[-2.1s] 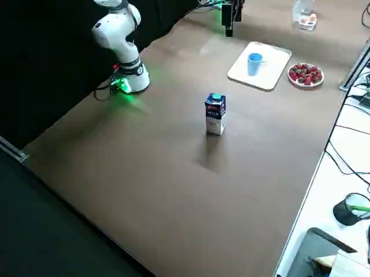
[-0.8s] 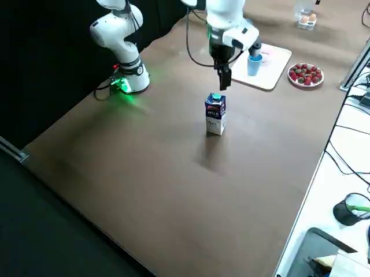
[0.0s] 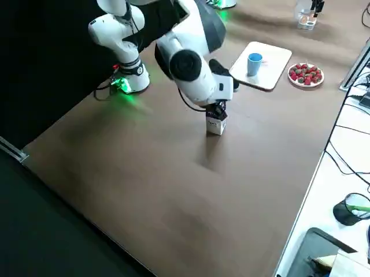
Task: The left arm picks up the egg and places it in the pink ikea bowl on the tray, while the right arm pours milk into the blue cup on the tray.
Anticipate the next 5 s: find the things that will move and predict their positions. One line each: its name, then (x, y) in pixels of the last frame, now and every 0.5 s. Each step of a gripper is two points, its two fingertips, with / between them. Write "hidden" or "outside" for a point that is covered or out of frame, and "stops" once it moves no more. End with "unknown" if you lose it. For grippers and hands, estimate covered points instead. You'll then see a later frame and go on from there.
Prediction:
light brown egg: (313, 18) (313, 18) (313, 18) (313, 18) (313, 18) (315, 16) (311, 13) (302, 15) (289, 27) (275, 40) (268, 48)
left gripper: (223, 119)/(212, 114) (223, 129)/(206, 122) (223, 131)/(204, 125) (224, 130)/(204, 124) (225, 129)/(204, 123) (226, 127)/(204, 121) (226, 126)/(204, 121) (225, 125)/(204, 120) (225, 123)/(206, 119) (224, 122)/(207, 118) (226, 119)/(210, 116)
right gripper: (316, 17)/(312, 10) (314, 19)/(311, 13) (314, 20)/(311, 14) (314, 20)/(312, 15) (314, 21)/(313, 15) (318, 19)/(317, 13) (313, 15)/(312, 10) (305, 17)/(304, 12) (291, 29)/(290, 24) (277, 42)/(276, 36) outside

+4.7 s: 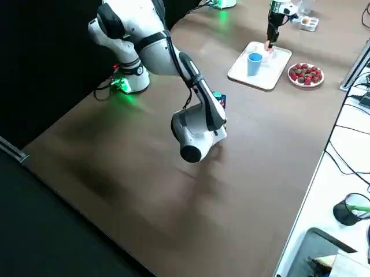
blue and white milk carton: (217, 112) (221, 109) (224, 106) (230, 102) (236, 89) (242, 75) (248, 62) (250, 60) (251, 59) (252, 58) (246, 71)
light brown egg: (268, 46) (267, 50) (266, 54) (265, 55) hidden hidden hidden hidden hidden hidden hidden
left gripper: (224, 121)/(208, 118) (228, 118)/(211, 114) (232, 114)/(215, 111) (237, 109)/(220, 106) (242, 97)/(227, 90) (248, 82)/(234, 72) (253, 68)/(240, 57) (254, 64)/(242, 54) (255, 63)/(243, 52) (255, 62)/(243, 52) (251, 78)/(236, 67)

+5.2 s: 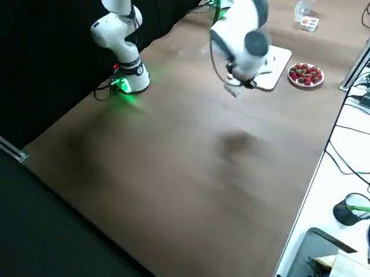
blue and white milk carton: (242, 78) (235, 87) (227, 97) (219, 106) (213, 111) (209, 114) (206, 116) stops
left gripper: (249, 86)/(233, 75) (242, 95)/(226, 89) (230, 110)/(216, 103) (220, 121)/(208, 114) (214, 125)/(202, 119) (211, 128)/(198, 122) (211, 128)/(198, 123) (211, 131)/(197, 124) (210, 135)/(195, 125) (209, 140)/(193, 126) (215, 134)/(198, 122)

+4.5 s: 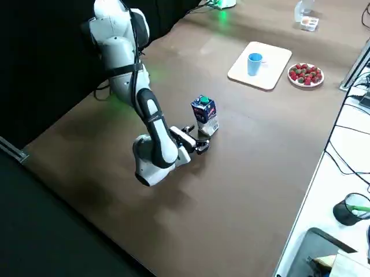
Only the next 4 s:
left gripper: (209, 140)/(193, 126) (216, 134)/(198, 122) (222, 127)/(203, 117) (227, 118)/(213, 108) (231, 107)/(225, 96) (235, 87)/(236, 77) (236, 67)/(242, 56) (234, 53)/(243, 38) (232, 45)/(243, 28)

